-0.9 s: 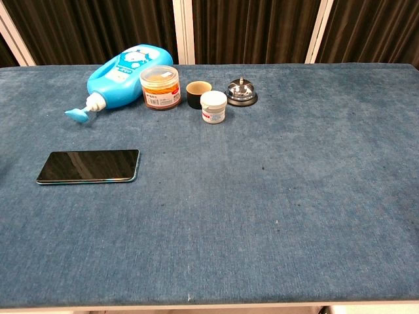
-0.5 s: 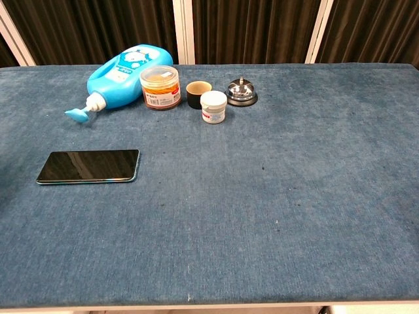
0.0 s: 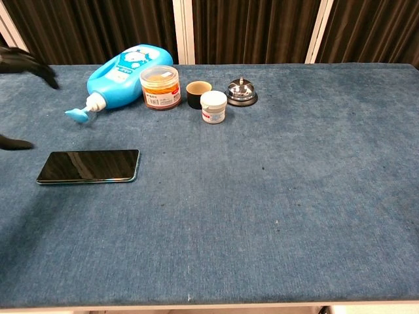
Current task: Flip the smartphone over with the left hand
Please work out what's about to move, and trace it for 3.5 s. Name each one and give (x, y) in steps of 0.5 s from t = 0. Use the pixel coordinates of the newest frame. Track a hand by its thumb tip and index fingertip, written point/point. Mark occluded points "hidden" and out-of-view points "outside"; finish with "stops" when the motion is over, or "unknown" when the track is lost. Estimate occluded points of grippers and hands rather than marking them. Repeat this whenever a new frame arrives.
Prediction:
teal smartphone: (89, 166) (89, 166) (90, 165) (92, 162) (92, 169) (95, 165) (103, 156) (108, 158)
left robot hand: (31, 146)/(56, 87) (78, 179)/(109, 136) (86, 182)/(105, 147) (88, 177)/(105, 153) (85, 176)/(103, 163) (88, 166)/(108, 153) (73, 130)/(95, 109) (44, 94)/(67, 66)

